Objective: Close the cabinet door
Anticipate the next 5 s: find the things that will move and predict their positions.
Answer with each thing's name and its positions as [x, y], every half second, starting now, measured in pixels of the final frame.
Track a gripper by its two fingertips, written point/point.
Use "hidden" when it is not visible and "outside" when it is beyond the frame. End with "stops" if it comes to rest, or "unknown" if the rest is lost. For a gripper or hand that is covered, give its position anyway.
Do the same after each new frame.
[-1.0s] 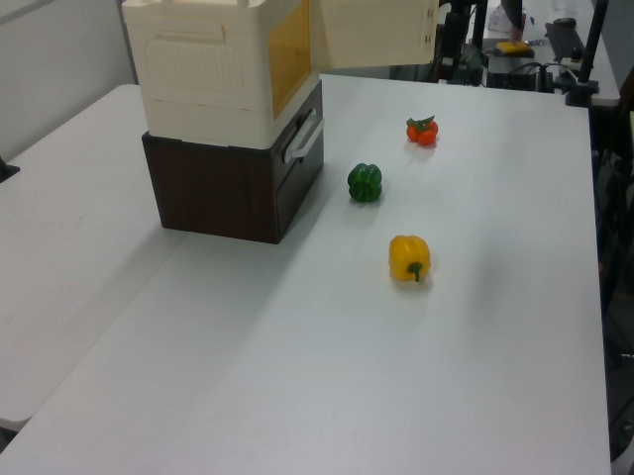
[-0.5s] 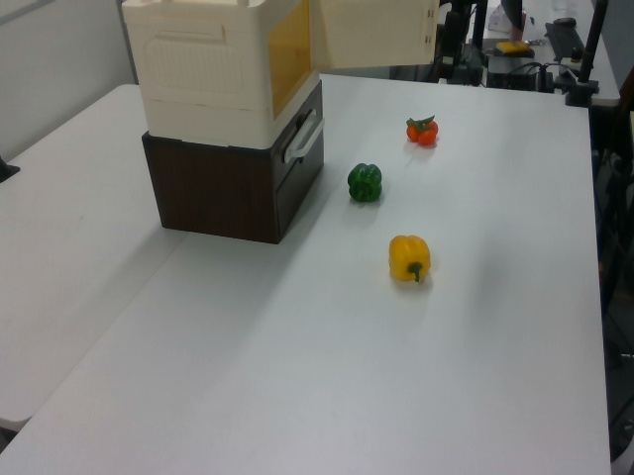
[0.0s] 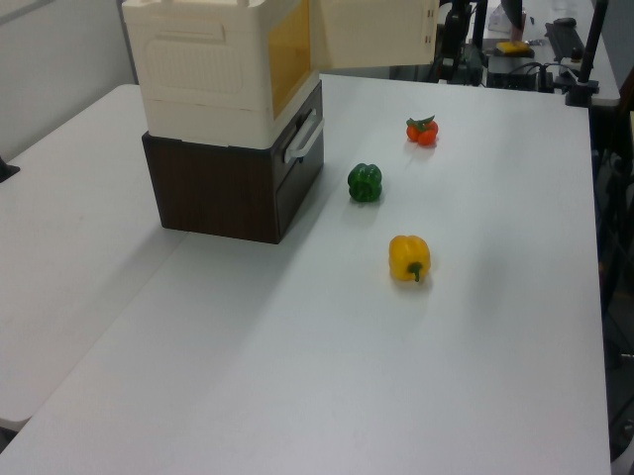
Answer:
cream cabinet door with orange handle: [375, 29] [375, 29] [375, 29] [375, 29] [375, 29] [377, 33] [372, 41] [351, 51] [316, 56] [294, 55] [293, 55]
black robot gripper: [445, 78]/[449, 76] [455, 64]/[459, 62] [479, 46]/[483, 44] [461, 25]/[464, 23] [425, 27]/[428, 25] [399, 28]/[402, 26] [378, 33]/[381, 31] [349, 45]/[351, 42] [321, 58]/[321, 55] [302, 59]/[300, 54] [304, 60]/[302, 55]

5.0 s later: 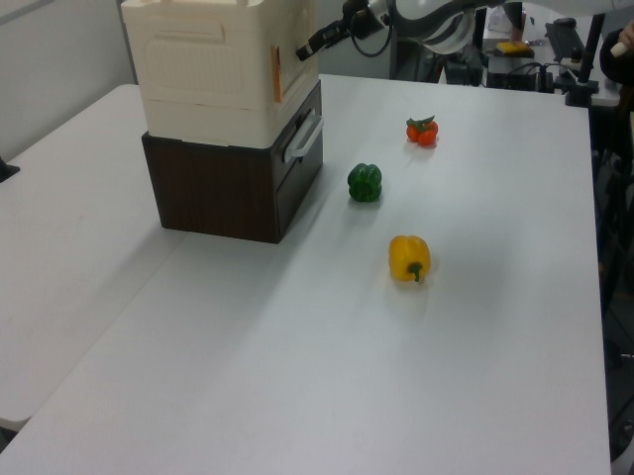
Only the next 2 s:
black robot gripper: [300, 58]/[298, 53] [356, 81]/[356, 77] [435, 71]/[438, 69] [465, 62]/[469, 60] [435, 78]/[439, 76]

